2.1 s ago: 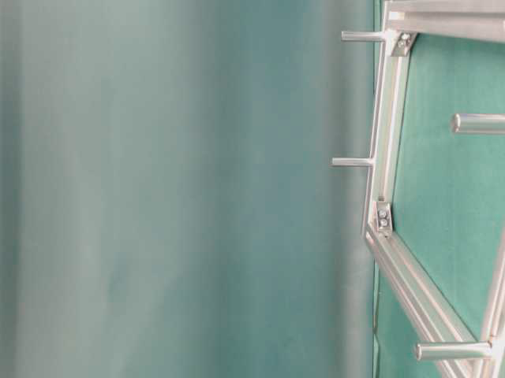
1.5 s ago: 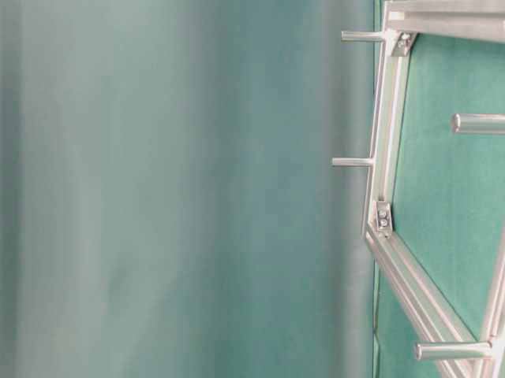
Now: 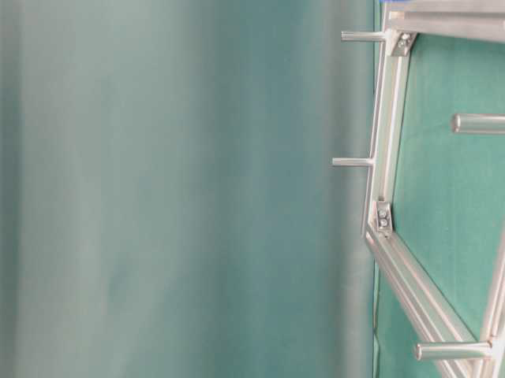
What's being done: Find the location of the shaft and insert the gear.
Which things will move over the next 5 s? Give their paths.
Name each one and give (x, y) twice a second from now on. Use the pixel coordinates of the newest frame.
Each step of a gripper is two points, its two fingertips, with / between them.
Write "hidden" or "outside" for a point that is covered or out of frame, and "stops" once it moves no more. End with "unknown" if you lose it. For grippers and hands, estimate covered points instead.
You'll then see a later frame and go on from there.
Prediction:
blue plastic gear: (399, 0) (410, 31) (422, 60) (442, 65) (454, 68) (459, 73) (467, 97) (456, 126) (444, 136) (432, 147) (425, 135)
black robot gripper: outside outside (415, 46)/(393, 74) (439, 54)/(413, 81) (455, 57)/(427, 84) (463, 62)/(432, 88) (470, 85)/(439, 110) (461, 116)/(429, 138) (445, 132)/(417, 146) (430, 147)/(404, 154) (421, 135)/(398, 140)

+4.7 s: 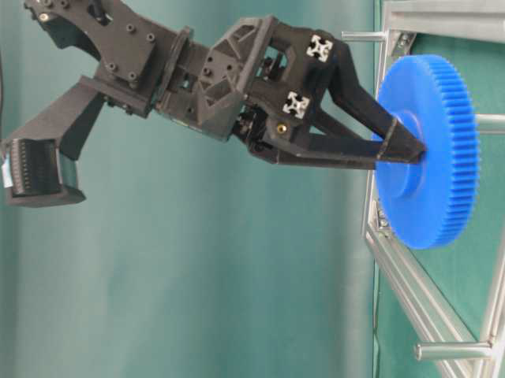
blue plastic gear: (427, 151) (423, 125) (434, 109) (450, 109) (455, 125) (456, 129) (455, 128) (455, 127) (454, 124) (453, 123) (452, 118)
black robot gripper: (424, 153)/(399, 157) (420, 123)/(397, 129) (434, 99)/(409, 111) (452, 102)/(423, 118) (459, 123)/(428, 136) (461, 128)/(429, 140) (461, 126)/(428, 139) (460, 124)/(428, 137) (456, 118)/(428, 133) (454, 117)/(426, 132) (451, 113)/(425, 127)

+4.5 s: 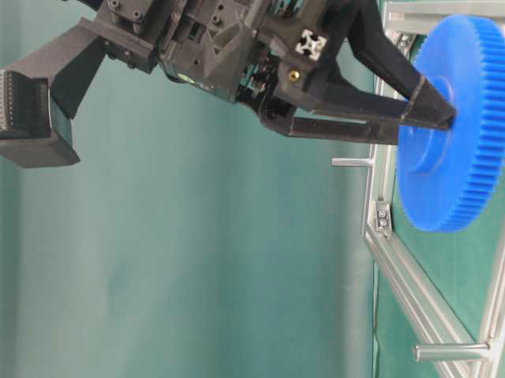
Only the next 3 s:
blue plastic gear: (453, 123) (452, 117) (458, 117) (473, 118) (491, 118) (503, 118) (503, 118)
black robot gripper: (454, 117)/(426, 132) (451, 113)/(425, 127) (458, 114)/(430, 127) (479, 115)/(448, 128) (494, 116)/(469, 128) (503, 117)/(485, 128) (503, 117)/(485, 128)

